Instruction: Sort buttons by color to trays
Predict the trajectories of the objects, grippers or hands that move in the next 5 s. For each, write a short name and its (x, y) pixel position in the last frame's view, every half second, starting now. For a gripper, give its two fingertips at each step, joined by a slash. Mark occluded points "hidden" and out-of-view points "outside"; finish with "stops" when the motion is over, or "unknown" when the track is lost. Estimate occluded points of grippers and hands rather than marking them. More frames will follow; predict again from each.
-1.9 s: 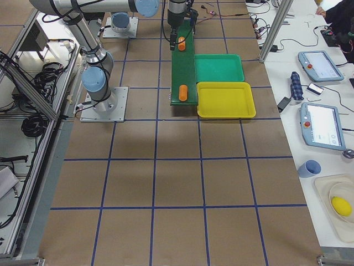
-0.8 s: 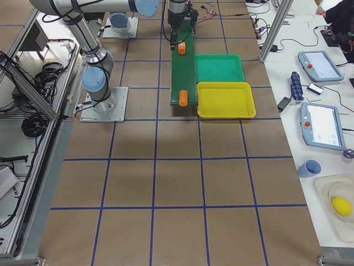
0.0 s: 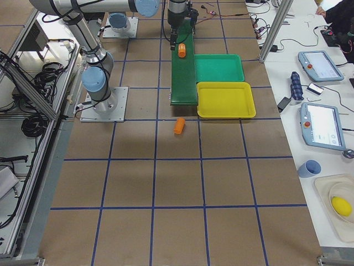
orange cylinder with white print: (182, 50) (182, 52) (182, 54) (182, 56) (182, 58) (182, 59) (182, 61) (182, 63) (182, 65) (182, 68) (182, 70)
robot's left gripper: (178, 21)/(183, 22) (178, 16)/(188, 17) (181, 9)/(190, 10) (181, 6)/(188, 7) (182, 5)/(189, 5) (186, 1)/(192, 2) outside outside/(194, 1) (188, 2)/(192, 6) (186, 3)/(190, 6) (186, 4)/(190, 8)
robot's right gripper: (175, 39)/(173, 50) (175, 39)/(173, 50) (175, 39)/(173, 50) (176, 39)/(173, 50) (182, 41)/(175, 50) (187, 42)/(174, 49) (187, 44)/(171, 48) (185, 47)/(169, 49) stops

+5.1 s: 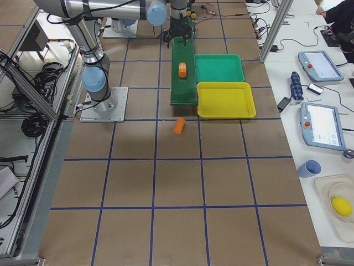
orange cylinder with white print: (183, 70) (183, 72) (183, 74) (183, 76) (183, 78) (183, 81) (183, 83) (183, 85) (183, 88) (183, 90) (183, 92)
green push button: (180, 39) (180, 40) (180, 42) (180, 44) (180, 45) (180, 47) (180, 49) (180, 50) (180, 52) (180, 53) (180, 55)
robot's left gripper: (186, 5)/(190, 8) (188, 5)/(191, 7) (190, 2)/(193, 5) (192, 1)/(196, 3) (193, 0)/(197, 2) (193, 2)/(197, 4) (193, 5)/(198, 7) (193, 9)/(197, 11) (188, 13)/(193, 14) (182, 14)/(187, 16) (178, 17)/(183, 18)
robot's right gripper: (184, 46)/(169, 48) (185, 46)/(170, 48) (185, 47)/(170, 48) (184, 51)/(169, 52) (183, 52)/(169, 53) (185, 53)/(170, 54) (188, 53)/(174, 54) (189, 55)/(175, 56) stops

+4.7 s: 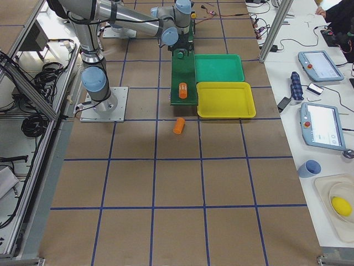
orange cylinder with white print: (183, 90) (183, 93) (183, 95) (183, 97) (178, 102) (173, 108) (169, 112) stops
green push button: (180, 54) (181, 55) (181, 57) (181, 59) (186, 57) (192, 55) (198, 55) (207, 63) (216, 70) stops
robot's left gripper: (180, 15)/(185, 16) (178, 17)/(183, 19) (177, 20)/(182, 21) (179, 20)/(183, 21) (179, 20)/(184, 21) (178, 20)/(185, 21) (178, 18)/(187, 19) (181, 12)/(190, 13) (184, 6)/(193, 8) (187, 2)/(195, 3) (187, 1)/(195, 3)
robot's right gripper: (188, 56)/(174, 56) (188, 56)/(174, 57) (186, 57)/(173, 58) (186, 58)/(173, 59) (185, 59)/(174, 60) (188, 57)/(183, 58) (205, 55)/(199, 56) (218, 60)/(213, 62) (221, 63)/(211, 66) (220, 57)/(207, 60) (210, 53)/(196, 56)

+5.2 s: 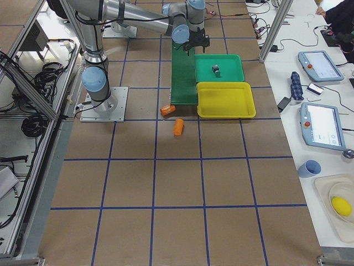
robot's left gripper: (187, 2)/(195, 4) (187, 6)/(195, 7) (185, 7)/(194, 7) (183, 9)/(192, 9) (182, 11)/(191, 12) (184, 12)/(190, 13) (186, 9)/(192, 9) (188, 10)/(192, 9) (186, 8)/(194, 8) (184, 10)/(194, 10) (183, 12)/(192, 13)
robot's right gripper: (203, 53)/(189, 55) (194, 52)/(180, 54) (193, 54)/(179, 55) (193, 54)/(178, 55) (192, 55)/(178, 55) (190, 57)/(175, 57) (191, 58)/(176, 58) stops

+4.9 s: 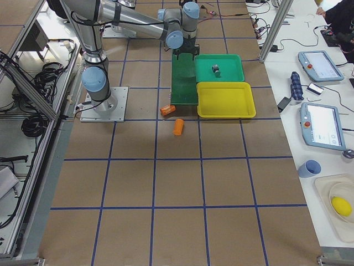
green push button: hidden hidden hidden (182, 53) (182, 54) (182, 56) (182, 57) (182, 59) (182, 60) stops
robot's left gripper: (183, 12)/(192, 12) (185, 13)/(189, 13) (186, 9)/(191, 9) (189, 7)/(194, 7) (192, 11)/(197, 11) (190, 18)/(195, 18) (183, 22)/(188, 22) (181, 21)/(186, 21) (180, 21)/(185, 21) (179, 19)/(187, 20) (181, 14)/(192, 14)

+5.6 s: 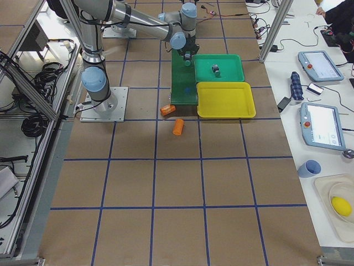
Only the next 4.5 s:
green push button: (188, 60) (198, 63) (209, 66) (212, 69) (210, 73) stops
robot's left gripper: (184, 7)/(195, 8) (186, 4)/(195, 5) (188, 6)/(197, 7) (191, 10)/(199, 11) (191, 12)/(200, 12) (190, 13)/(198, 13) (188, 14)/(197, 14) stops
robot's right gripper: (191, 60)/(185, 60) (208, 58)/(202, 59) (216, 64)/(211, 65) (220, 64)/(209, 68) (214, 57)/(200, 60) (201, 52)/(187, 54) (197, 55)/(183, 56) stops

